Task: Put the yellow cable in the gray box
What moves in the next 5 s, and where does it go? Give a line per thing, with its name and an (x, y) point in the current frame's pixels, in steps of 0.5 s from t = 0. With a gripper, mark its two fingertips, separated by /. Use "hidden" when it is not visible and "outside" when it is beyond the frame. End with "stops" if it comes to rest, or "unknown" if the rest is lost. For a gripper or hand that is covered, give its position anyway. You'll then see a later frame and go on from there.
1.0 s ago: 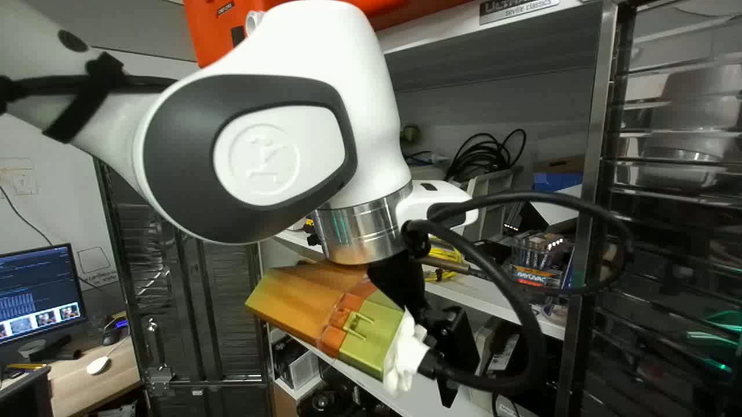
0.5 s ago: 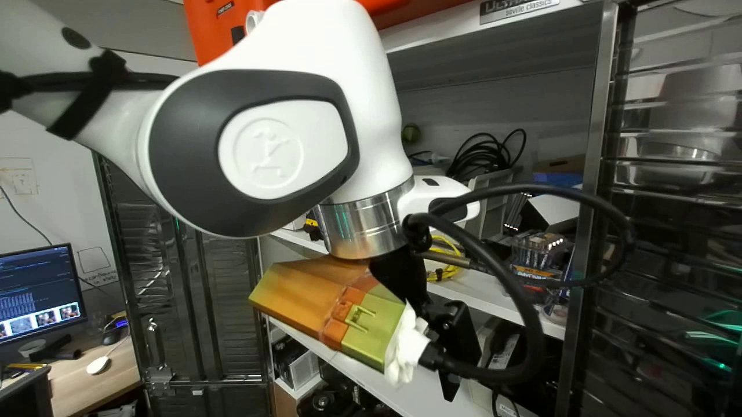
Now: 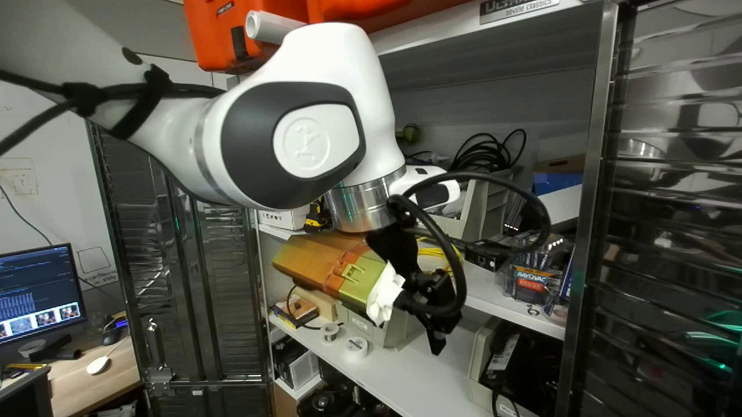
yellow coiled cable: (419, 264) (419, 264) (419, 264) (419, 264) (419, 264) (414, 253) (409, 237) (434, 195) (452, 169) (452, 167) (444, 190)
gripper: (437, 348)/(382, 324) (451, 301)/(410, 275) (448, 272)/(416, 250) (450, 283)/(420, 264) (446, 283)/(433, 276) (435, 282)/(428, 279) (428, 248)/(422, 246) (446, 201)/(441, 198) (470, 171)/(466, 168) (464, 172)/(461, 169) (457, 171)/(450, 167)

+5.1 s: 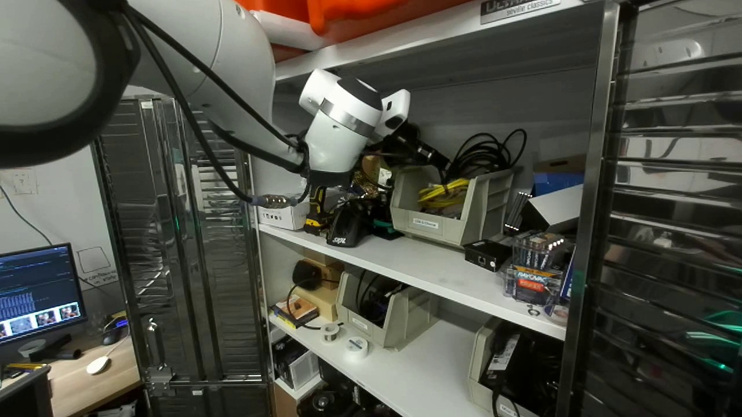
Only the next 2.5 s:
yellow coiled cable: (443, 193) (437, 205) stops
gripper: (455, 169)/(447, 165) (443, 167)/(423, 160) (447, 192)/(423, 183) (440, 201)/(413, 195) (386, 218)/(352, 212) (357, 185)/(312, 184)

